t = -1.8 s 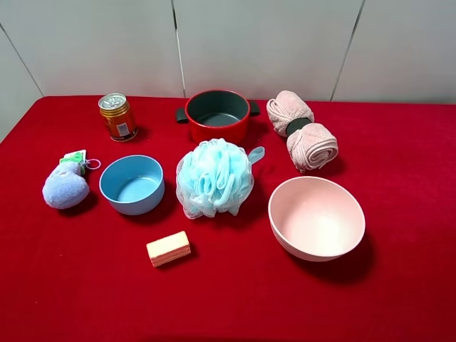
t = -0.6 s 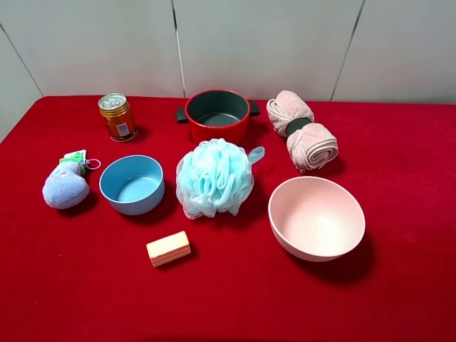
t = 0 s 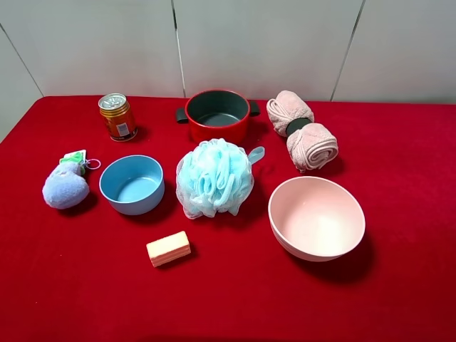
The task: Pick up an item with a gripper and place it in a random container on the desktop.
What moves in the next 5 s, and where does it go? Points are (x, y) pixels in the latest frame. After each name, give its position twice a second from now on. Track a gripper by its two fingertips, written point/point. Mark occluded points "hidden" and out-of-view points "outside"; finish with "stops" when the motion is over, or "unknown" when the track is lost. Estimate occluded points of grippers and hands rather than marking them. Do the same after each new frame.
black robot gripper: outside outside (64, 111)/(46, 103) (129, 120)/(111, 108) (194, 128)/(176, 114) (224, 154)/(196, 129) (232, 180)/(200, 150) (237, 196)/(203, 162) (237, 198)/(209, 170) (233, 198)/(216, 179) (232, 197)/(219, 182)

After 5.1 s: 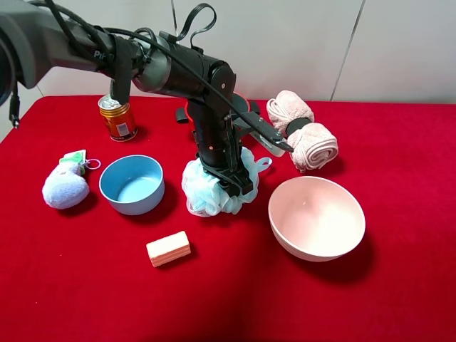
light blue bath pouf: (220, 182) (218, 175) (217, 160) (219, 134) (223, 108) (222, 83) (207, 70) (208, 76) (214, 83) (218, 87) (219, 91)
black robot gripper: (232, 197)/(219, 182) (231, 189)/(218, 175) (233, 174)/(218, 160) (237, 147)/(222, 134) (244, 120)/(227, 108) (243, 94)/(226, 82) (228, 79)/(212, 68) (226, 84)/(213, 72) (230, 90)/(217, 79) (233, 94)/(221, 83) (236, 99)/(211, 83)

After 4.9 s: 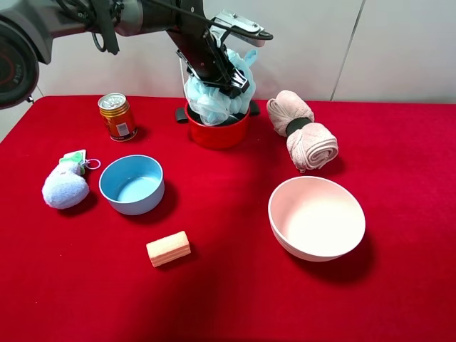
light blue bath pouf: (219, 89) (219, 96) (218, 101) stops
black robot gripper: (235, 98)/(213, 83) (238, 100)/(205, 82) (237, 99)/(195, 79) (225, 93)/(181, 73) (212, 85)/(164, 64) (207, 72)/(155, 50) (181, 76)/(124, 50) (115, 110)/(53, 78) (66, 139)/(0, 103) outside outside

